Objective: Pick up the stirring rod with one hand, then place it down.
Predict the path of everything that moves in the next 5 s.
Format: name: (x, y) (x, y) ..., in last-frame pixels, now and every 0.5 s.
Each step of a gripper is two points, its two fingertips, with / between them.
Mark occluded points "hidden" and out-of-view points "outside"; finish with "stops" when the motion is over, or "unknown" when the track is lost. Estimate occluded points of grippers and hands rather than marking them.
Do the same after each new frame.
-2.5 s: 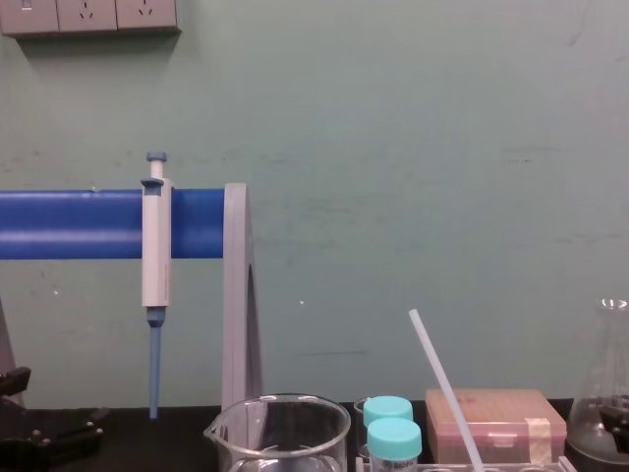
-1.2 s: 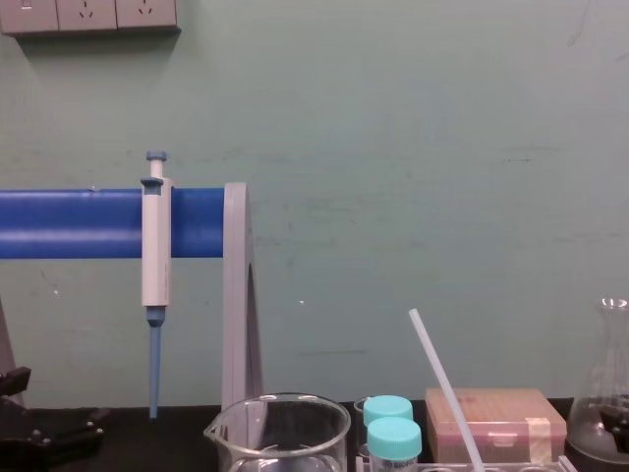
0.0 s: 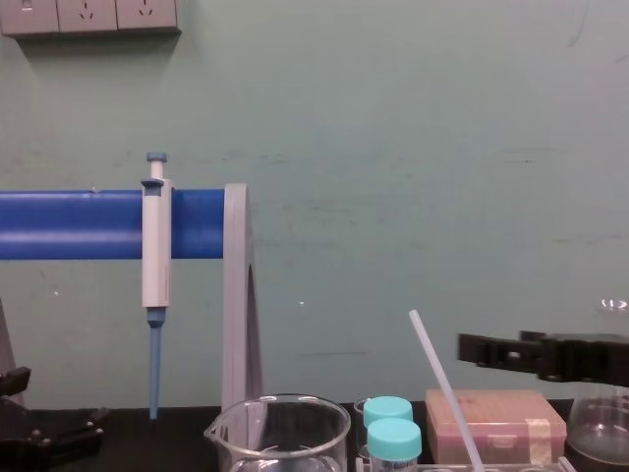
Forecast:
translucent white stirring rod: (464, 431) (464, 431) (464, 431) (464, 429) (463, 418) (462, 407) (490, 350) (545, 238) (574, 217) (580, 221) (575, 225)
right gripper: (461, 347)/(523, 342) (401, 361)/(462, 347) (385, 372)/(443, 358) (392, 367)/(437, 355) (403, 353)/(433, 345) (414, 339)/(428, 335) (448, 277)/(460, 273) (510, 160)/(523, 157) (541, 139)/(553, 136) (547, 142)/(559, 139) (542, 146)/(553, 143)

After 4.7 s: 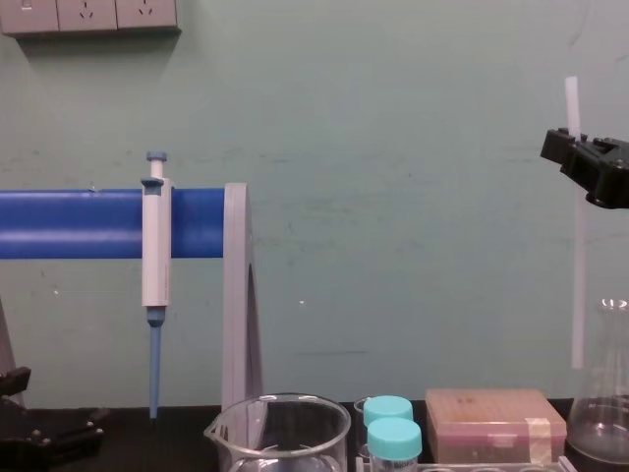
translucent white stirring rod: (579, 222) (573, 226) (568, 229) (571, 226) (573, 224) (573, 226) (555, 246) (520, 288) (498, 330) (481, 365) (475, 406)
right gripper: (545, 144)/(557, 141) (539, 148)/(551, 144) (534, 151)/(546, 147) (537, 148)/(548, 144) (539, 145)/(551, 141) (538, 147)/(550, 144) (521, 166)/(533, 162) (487, 206)/(499, 202) (465, 248)/(476, 244) (445, 285)/(456, 280) (436, 329)/(447, 324)

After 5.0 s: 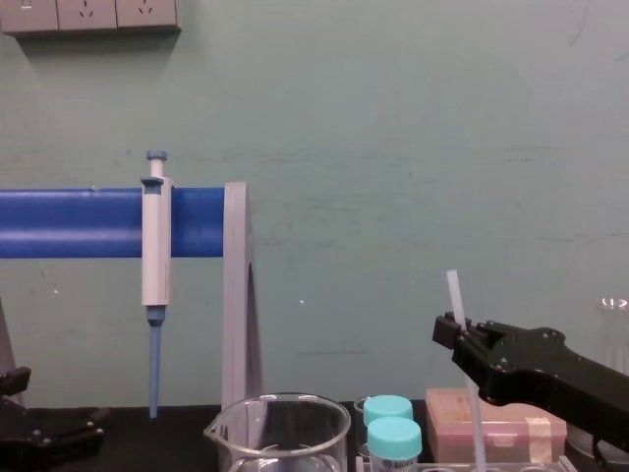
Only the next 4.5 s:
translucent white stirring rod: (475, 406) (480, 421) (467, 419) (459, 431) stops
right gripper: (436, 329)/(447, 324) (440, 344)/(451, 339) (429, 345)/(457, 333) (420, 347)/(469, 326) (442, 329)/(504, 309) (541, 376)/(611, 357) (559, 401)/(627, 383) stops

